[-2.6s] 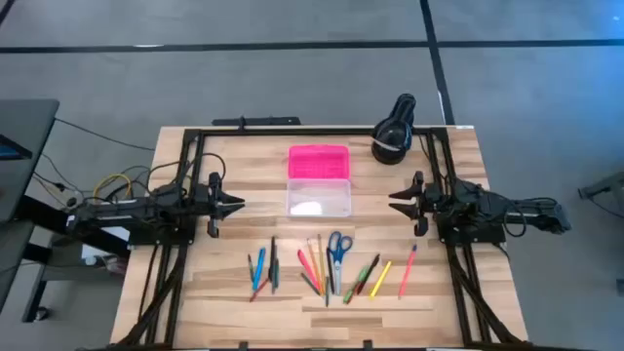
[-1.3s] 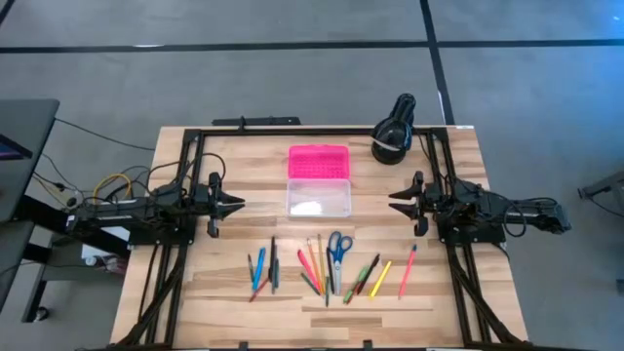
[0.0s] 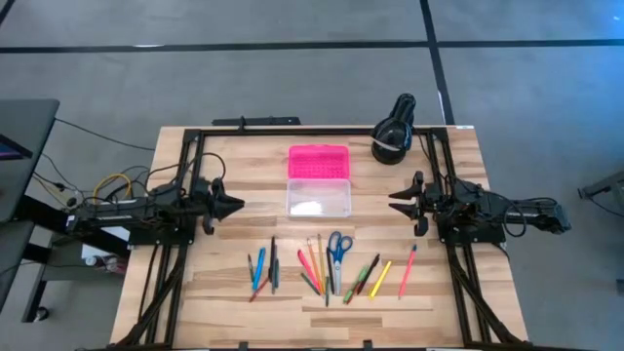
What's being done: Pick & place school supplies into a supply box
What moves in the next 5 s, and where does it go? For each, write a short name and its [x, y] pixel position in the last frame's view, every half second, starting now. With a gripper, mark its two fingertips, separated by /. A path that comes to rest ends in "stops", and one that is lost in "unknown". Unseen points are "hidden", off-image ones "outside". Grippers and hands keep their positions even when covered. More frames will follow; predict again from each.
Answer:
robot's left gripper: [245, 202]/[244, 205] [243, 191]/[243, 192] [244, 193]/[244, 194] [223, 177]/[221, 178] [234, 180]/[233, 183] [250, 237]/[249, 241] [253, 260]/[251, 264] [253, 267]/[251, 270] [255, 265]/[252, 267] [251, 266]/[248, 268] [247, 266]/[247, 267]
robot's right gripper: [388, 204]/[388, 196] [399, 185]/[397, 180] [410, 168]/[407, 165] [419, 181]/[413, 176] [399, 184]/[396, 178] [363, 208]/[362, 200] [360, 216]/[359, 208] stops

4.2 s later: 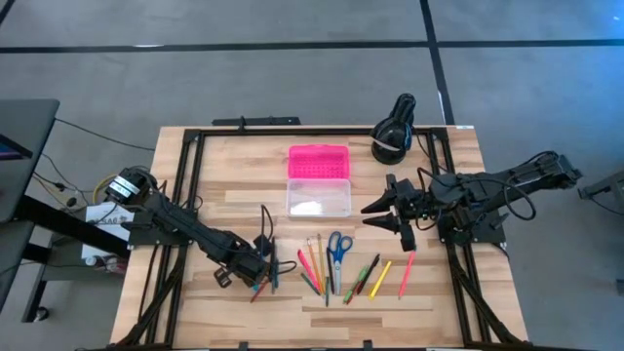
short blue and black pen: hidden hidden hidden hidden [295, 204] [302, 204] [306, 210] stops
robot's left gripper: [254, 265]/[252, 267] [251, 265]/[248, 267] [246, 265]/[246, 266] [253, 261]/[252, 261] [294, 209]/[294, 209] [304, 203]/[304, 205] [307, 199]/[307, 206] [288, 227]/[285, 234] [263, 226]/[261, 233] stops
robot's right gripper: [362, 222]/[360, 213] [361, 222]/[360, 214] [361, 220]/[360, 212] [361, 221]/[360, 212] [361, 221]/[360, 212] [361, 220]/[360, 212] [362, 217]/[363, 210] [375, 235]/[377, 231] [398, 277]/[402, 275] [400, 270]/[405, 269] [409, 277]/[413, 276]

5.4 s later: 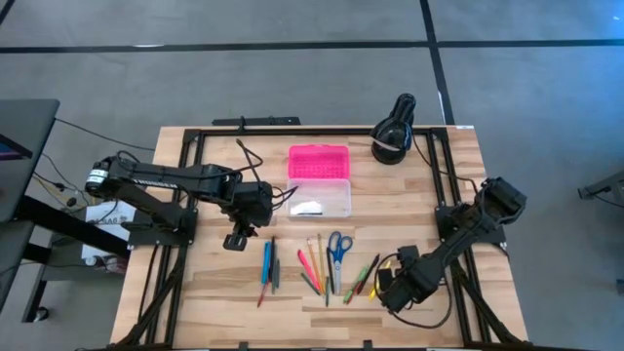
pink pencil with blue eraser: hidden hidden hidden [399, 267] [397, 270] [394, 267] [390, 260] [385, 252] [353, 216] [326, 194] [322, 192]
robot's left gripper: [260, 228]/[257, 235] [260, 228]/[258, 235] [261, 225]/[259, 232] [262, 223]/[259, 231] [262, 222]/[259, 230] [262, 220]/[260, 227] [263, 217]/[261, 224] [263, 217]/[261, 224] [260, 217]/[259, 225] [258, 212]/[258, 220] [257, 203]/[259, 211]
robot's right gripper: [406, 278]/[411, 278] [399, 281]/[410, 280] [401, 280]/[406, 280] [403, 283]/[403, 283] [405, 290]/[407, 289] [414, 290]/[414, 289] [415, 291]/[415, 291] [400, 270]/[400, 270] [363, 224]/[363, 224] [332, 198]/[332, 198] [331, 199]/[332, 198]

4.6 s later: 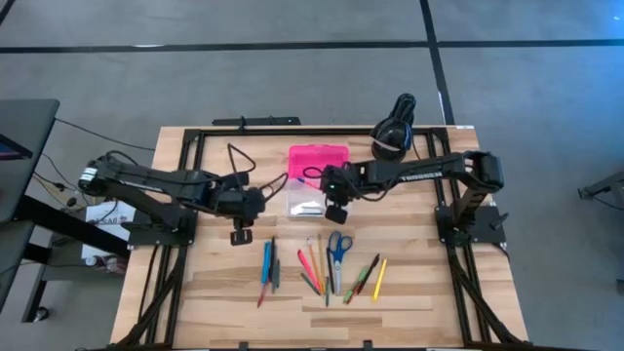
robot's left gripper: [257, 209]/[258, 217] [257, 203]/[259, 210] [262, 215]/[264, 223] [254, 240]/[257, 246] [260, 267]/[258, 274] [263, 250]/[267, 253] [267, 262]/[272, 265] [270, 264]/[275, 266] [258, 255]/[263, 258] [260, 249]/[264, 253] [259, 256]/[264, 260]
robot's right gripper: [330, 197]/[330, 197] [332, 198]/[332, 196] [332, 197]/[335, 190] [356, 195]/[361, 189] [364, 226]/[369, 221] [376, 238]/[381, 231] [383, 235]/[387, 229] [385, 237]/[390, 230] [383, 235]/[388, 229] [381, 237]/[386, 230] [378, 238]/[383, 232]

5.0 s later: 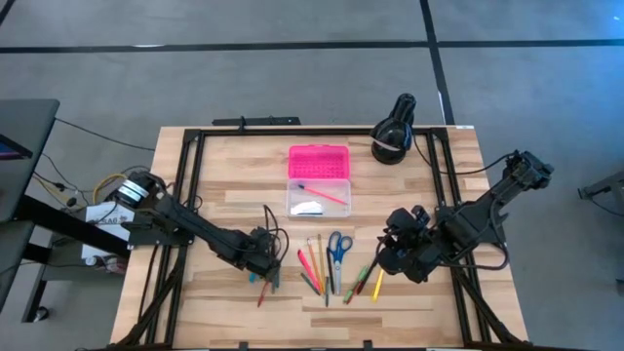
blue marker: [259, 263] [256, 264] hidden hidden hidden hidden hidden [314, 205] stops
short dark green pen: [277, 273] [279, 273] [287, 274] [293, 274] stops
robot's left gripper: [259, 256]/[264, 260] [253, 256]/[254, 259] [255, 252]/[254, 255] [274, 222]/[274, 225] [310, 189]/[310, 192] [317, 192]/[316, 195] [318, 190]/[317, 198] [293, 190]/[296, 199] [253, 207]/[258, 215] [240, 224]/[246, 230] [240, 223]/[245, 230]
robot's right gripper: [378, 238]/[383, 232] [376, 239]/[381, 233] [373, 241]/[378, 235] [373, 241]/[378, 235] [370, 241]/[375, 234] [369, 241]/[374, 235] [368, 241]/[373, 236] [371, 248]/[377, 243] [379, 279]/[386, 276] [377, 284]/[385, 283] [372, 290]/[380, 289]

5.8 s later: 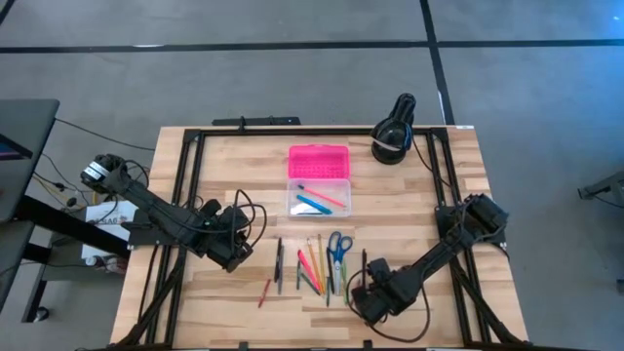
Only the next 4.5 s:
robot's left gripper: [240, 223]/[245, 230] [240, 223]/[246, 230] [242, 223]/[248, 230] [243, 222]/[249, 229] [244, 223]/[249, 230] [242, 230]/[248, 237] [240, 238]/[245, 244] stops
robot's right gripper: [385, 296]/[386, 295] [397, 294]/[398, 294] [398, 292]/[400, 291] [400, 281]/[402, 281] [379, 246]/[379, 245] [344, 210]/[344, 209] [324, 192]/[324, 190] [324, 195]/[324, 193] [325, 202]/[325, 201] [328, 203]/[330, 197]

